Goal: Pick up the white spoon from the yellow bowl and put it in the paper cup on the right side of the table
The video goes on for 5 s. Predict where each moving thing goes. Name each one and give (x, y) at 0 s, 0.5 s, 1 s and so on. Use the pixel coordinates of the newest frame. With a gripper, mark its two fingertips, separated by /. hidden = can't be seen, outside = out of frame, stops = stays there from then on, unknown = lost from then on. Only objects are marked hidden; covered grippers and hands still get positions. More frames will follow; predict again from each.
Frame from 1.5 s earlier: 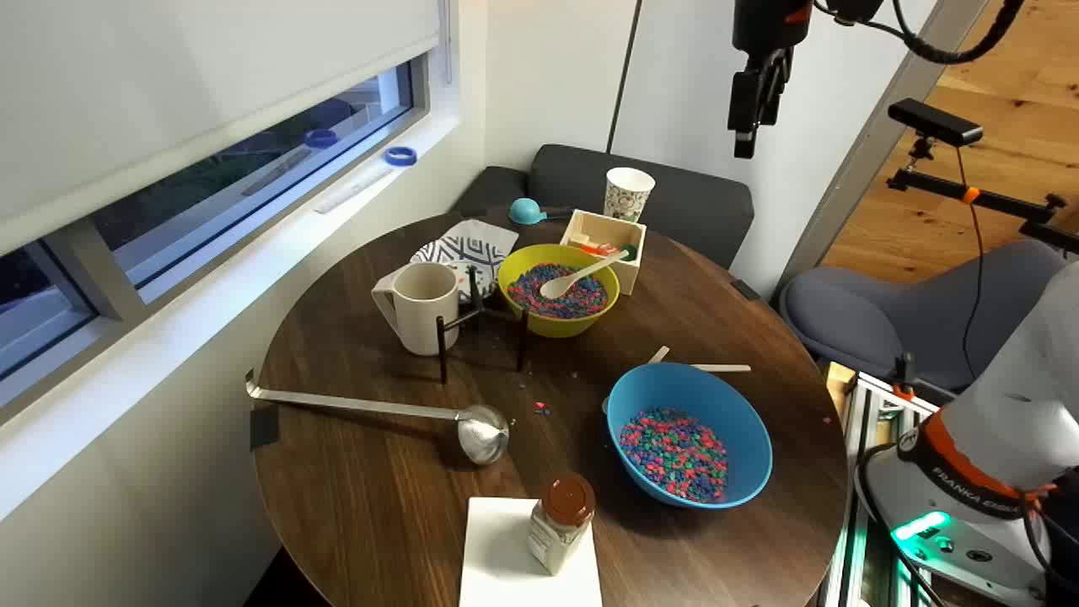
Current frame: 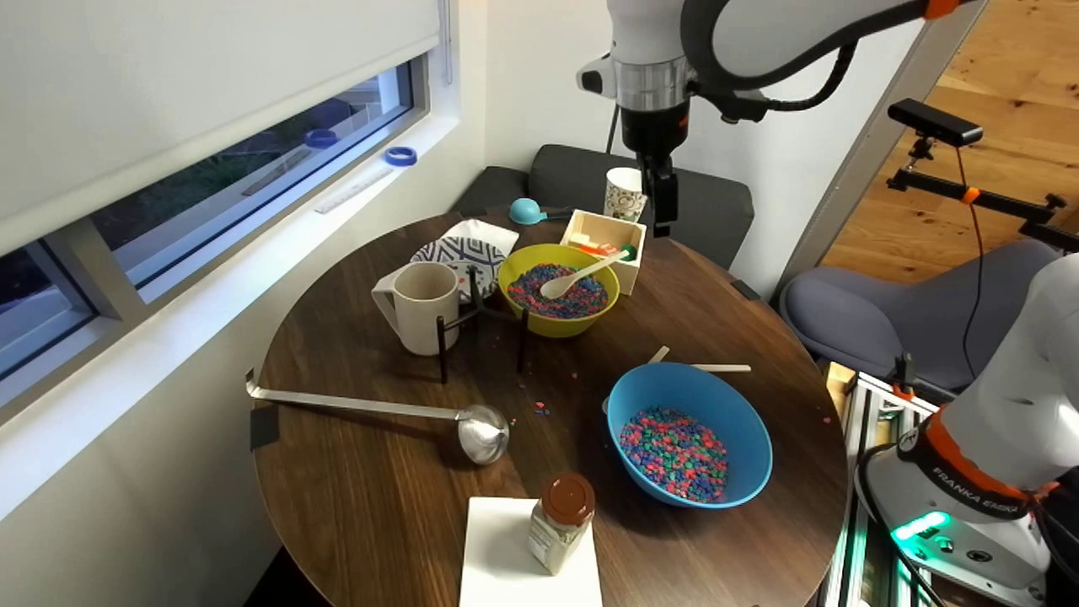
white spoon: (580, 275) (580, 275) (580, 275) (580, 275) (580, 275) (580, 275) (582, 278) (596, 273) (633, 250) (666, 216) (713, 143)
gripper: (651, 192)/(663, 232) (614, 200)/(634, 242) (603, 206)/(624, 246) (582, 231)/(602, 269) (585, 242)/(601, 273) (588, 260)/(599, 282) (591, 276)/(597, 285) (599, 274)/(602, 279) (640, 248)/(643, 254) (672, 214)/(675, 220) (720, 142)/(722, 149)

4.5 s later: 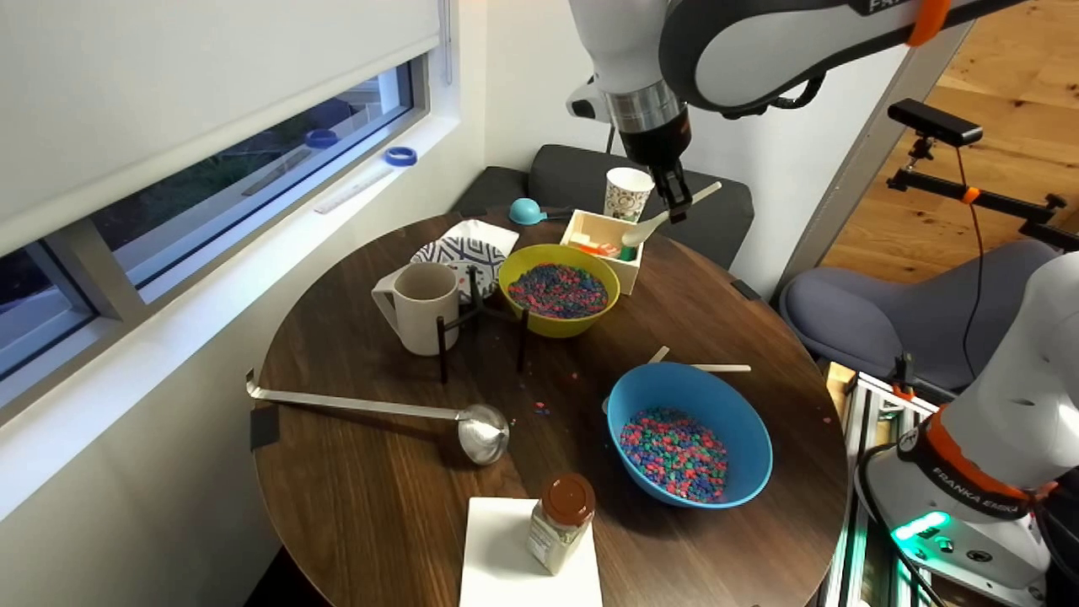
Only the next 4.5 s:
white spoon: (668, 214) (717, 138) (728, 110) (698, 127) (676, 152) (662, 163) (652, 170) (635, 193) stops
gripper: (675, 211)/(677, 217) (723, 136)/(724, 144) (737, 104)/(737, 111) (703, 128)/(703, 133) (684, 148)/(685, 154) (670, 160)/(670, 165) (656, 171)/(656, 175) (640, 160)/(643, 179) (619, 160)/(617, 196) (631, 164)/(613, 199)

